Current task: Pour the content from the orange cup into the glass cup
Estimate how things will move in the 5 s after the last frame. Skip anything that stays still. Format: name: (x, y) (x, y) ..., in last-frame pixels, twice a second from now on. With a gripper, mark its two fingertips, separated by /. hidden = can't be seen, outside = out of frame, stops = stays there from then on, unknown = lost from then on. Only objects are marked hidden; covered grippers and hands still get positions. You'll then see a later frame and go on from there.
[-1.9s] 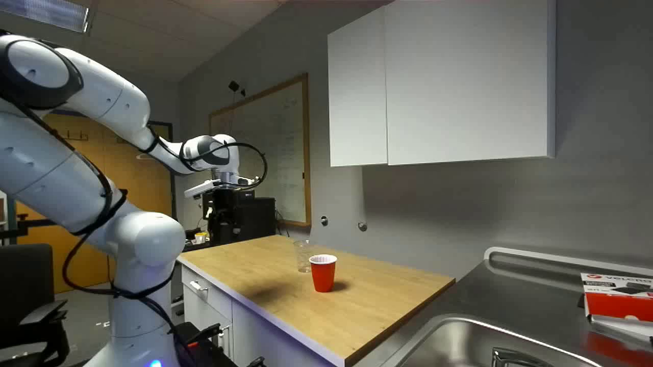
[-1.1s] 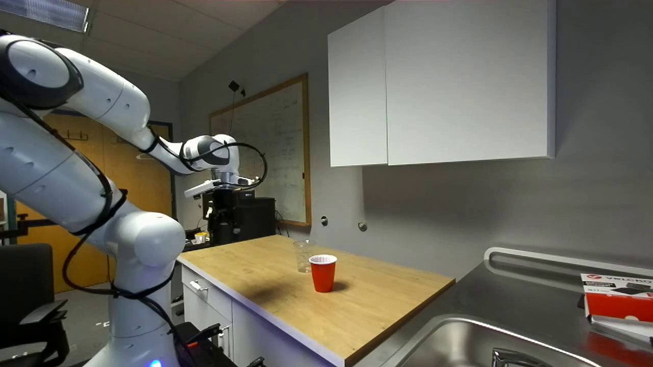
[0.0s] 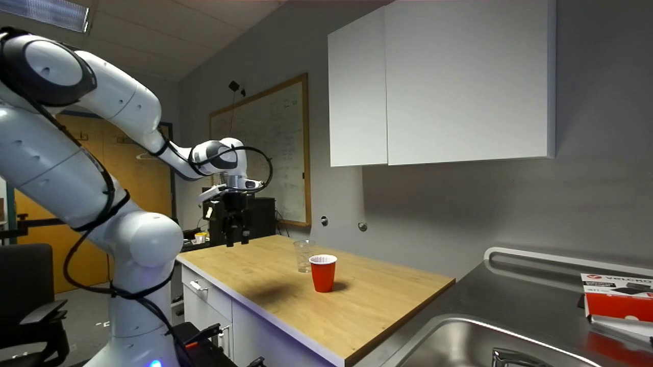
orange-red plastic cup: (323, 273) (323, 273) (323, 273) (323, 273) (323, 274) (322, 273) (319, 270) (312, 264) (296, 249) (292, 239) (306, 241)
gripper: (245, 243)/(231, 246) (268, 242)/(256, 244) (296, 241)/(284, 239) (321, 250)/(310, 246) (335, 266)/(324, 261) (336, 283)/(329, 278) (330, 278)/(329, 278) (320, 268)/(320, 268) (300, 248)/(300, 248) (296, 235)/(296, 235) (311, 236)/(311, 237)

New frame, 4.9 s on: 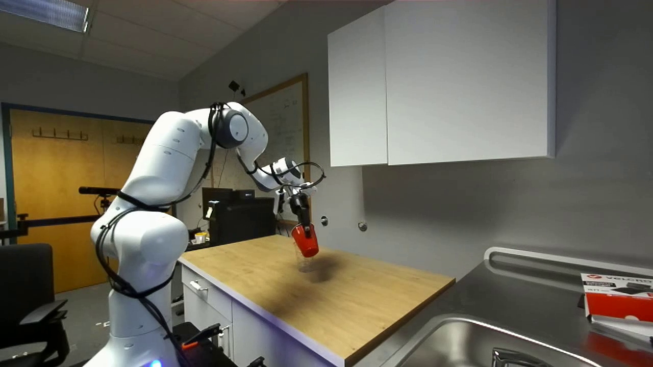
orange-red plastic cup: (305, 241) (310, 240) (311, 234) (308, 229) (309, 227) (311, 224) (312, 221) (312, 219) (312, 218) (312, 216) (315, 213)
gripper: (310, 236)/(309, 236) (315, 235)/(314, 235) (315, 225)/(315, 226) (310, 221)/(310, 221) (308, 220)/(308, 221) (309, 215)/(309, 215) (310, 210)/(310, 211) (310, 208)/(310, 208) stops

